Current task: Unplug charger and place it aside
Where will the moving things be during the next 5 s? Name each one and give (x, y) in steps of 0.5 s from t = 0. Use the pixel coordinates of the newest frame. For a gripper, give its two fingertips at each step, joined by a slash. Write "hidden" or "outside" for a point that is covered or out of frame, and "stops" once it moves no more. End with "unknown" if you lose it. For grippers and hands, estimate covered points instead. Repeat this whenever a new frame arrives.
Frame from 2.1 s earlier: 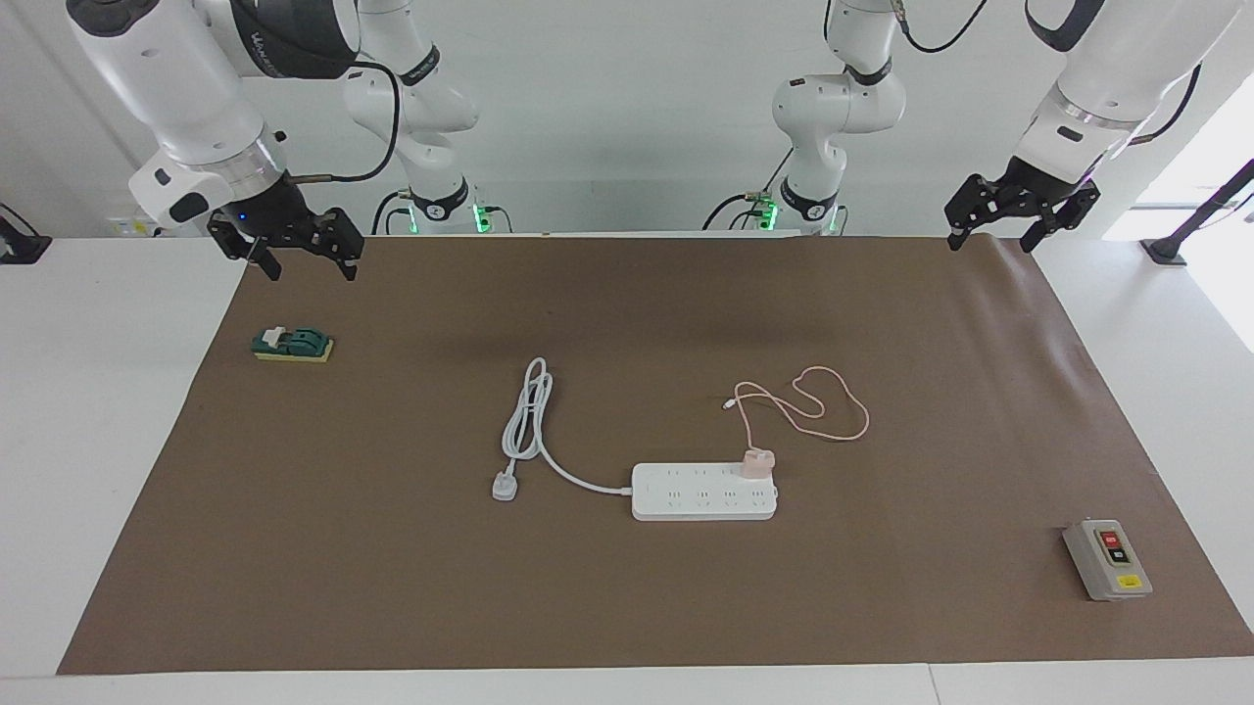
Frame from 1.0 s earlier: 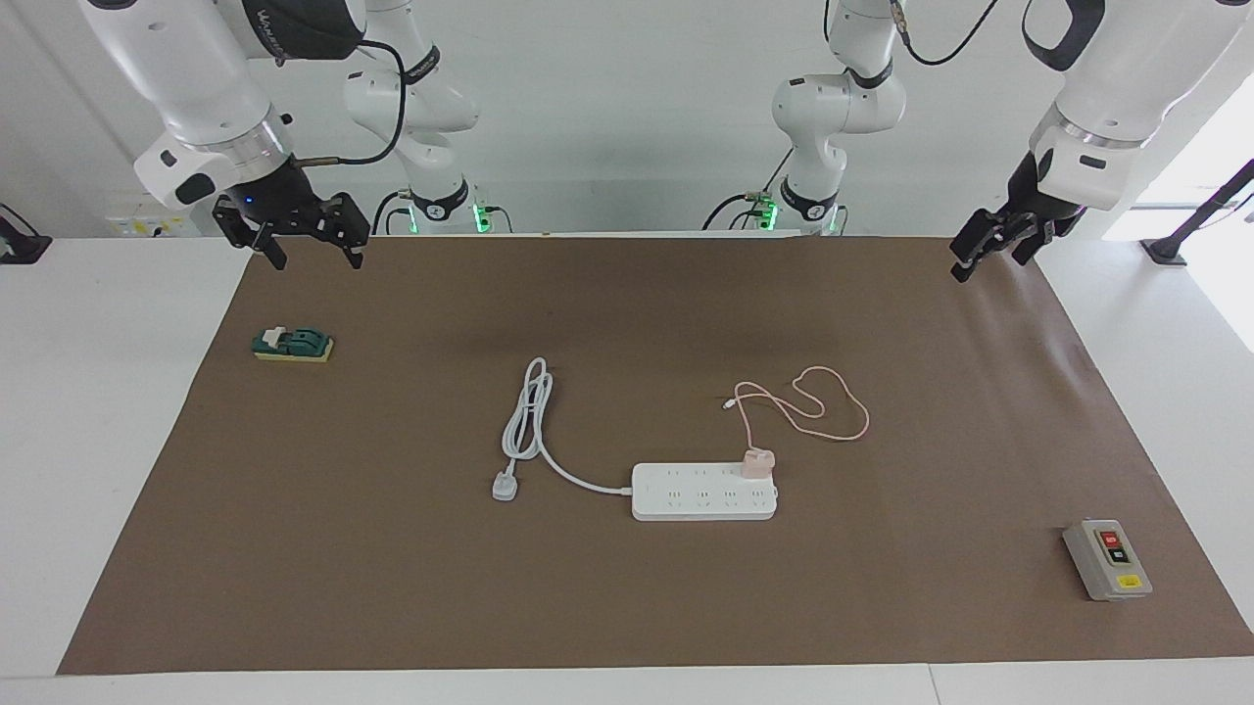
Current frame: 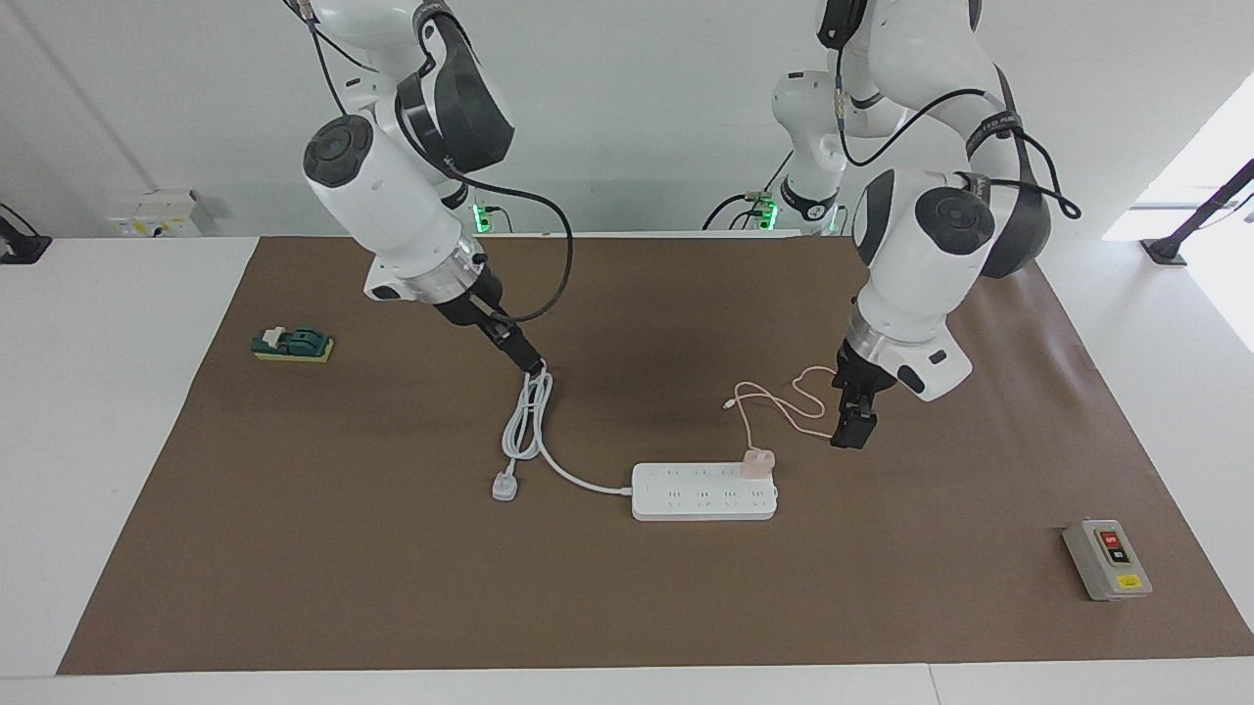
robot's left gripper: (844, 439)/(844, 386) (802, 475)/(795, 422) (768, 478)/(761, 427) (767, 479)/(760, 429) (767, 480)/(760, 431) (766, 481)/(760, 435) (763, 477)/(759, 448) (761, 468)/(761, 468) stops
robot's right gripper: (496, 330)/(530, 365) (565, 393)/(592, 438) (624, 424)/(645, 473) (651, 444)/(665, 496) (652, 455)/(663, 508) (652, 461)/(662, 514) (649, 449)/(665, 496) (649, 437)/(662, 485) (642, 451)/(653, 500) (637, 469)/(647, 519) (639, 470)/(649, 517)

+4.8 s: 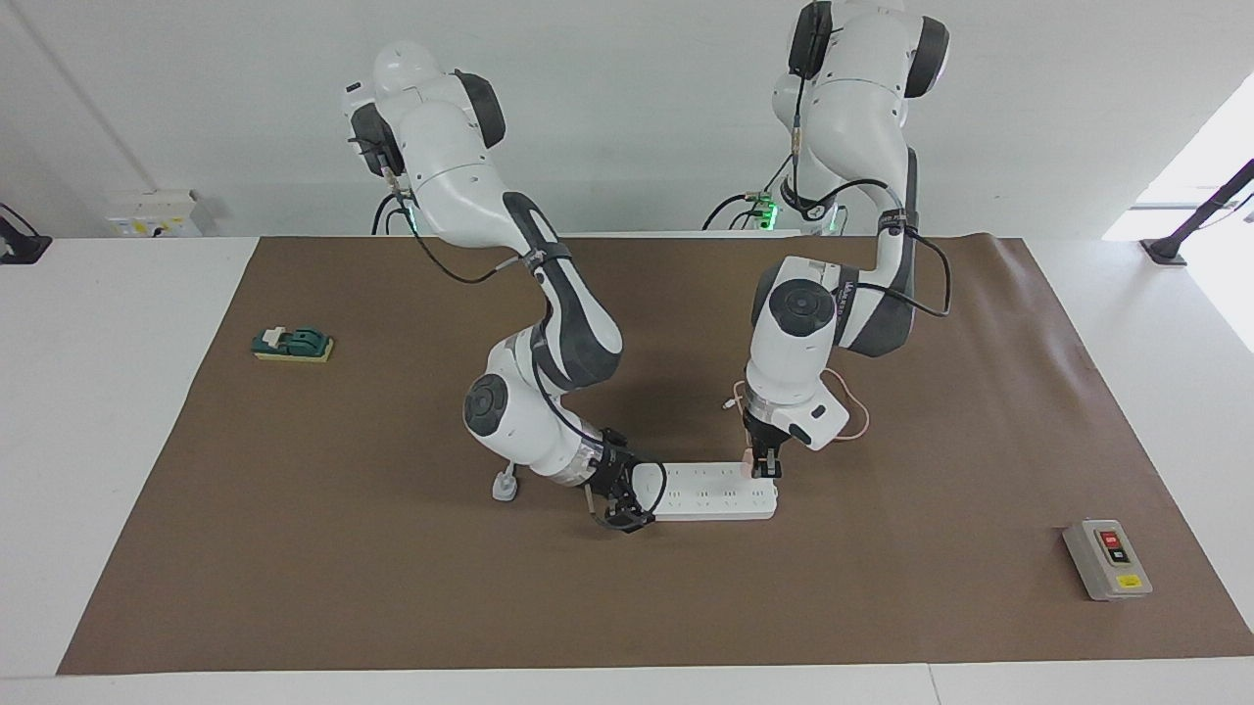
pink charger with cable: (758, 462) (758, 462) (759, 457) (759, 442) (782, 408) (830, 366) (896, 370) (897, 347) stops
robot's left gripper: (760, 468)/(760, 468) (760, 468)/(760, 467) (760, 468)/(760, 467) (771, 441)/(771, 440) (763, 430)/(764, 430) (831, 366)/(832, 365) (908, 357)/(920, 352) (931, 334)/(976, 313) (1027, 277)/(1070, 253) (1044, 253)/(1086, 228) (1001, 263)/(1056, 249)
robot's right gripper: (639, 470)/(649, 519) (639, 470)/(649, 517) (639, 470)/(649, 518) (639, 471)/(649, 518) (640, 467)/(653, 517) (611, 441)/(626, 493) (490, 387)/(516, 435) (334, 300)/(383, 331) (251, 270)/(325, 276) (272, 232)/(345, 232) (265, 235)/(342, 232)

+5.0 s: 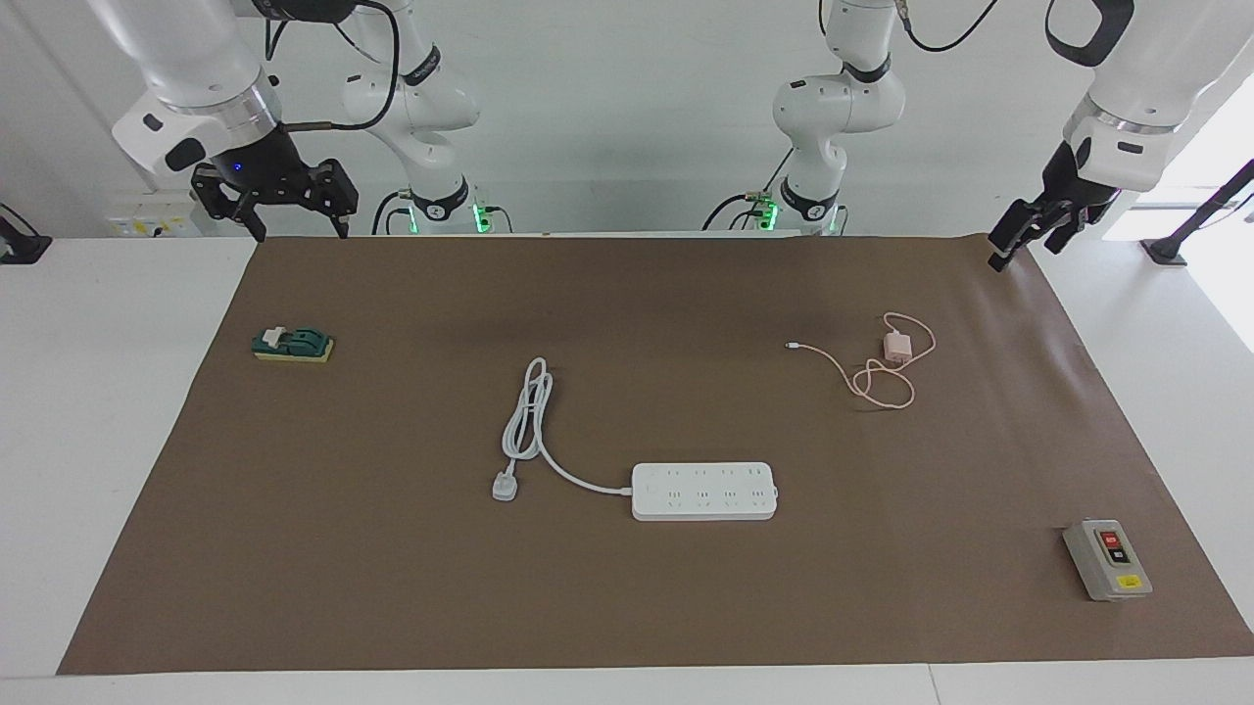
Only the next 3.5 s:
robot's left gripper: (1001, 265)/(1053, 248) (1016, 252)/(1075, 247) (1009, 267)/(1067, 261) (986, 279)/(1047, 276) (974, 260)/(1040, 257) (968, 260)/(1035, 258) (963, 255)/(1030, 253) (957, 251)/(1022, 249)
robot's right gripper: (265, 235)/(342, 232) (266, 239)/(342, 236) (259, 240)/(335, 238) (256, 261)/(328, 262) (252, 272)/(321, 274) (245, 273)/(315, 276) stops

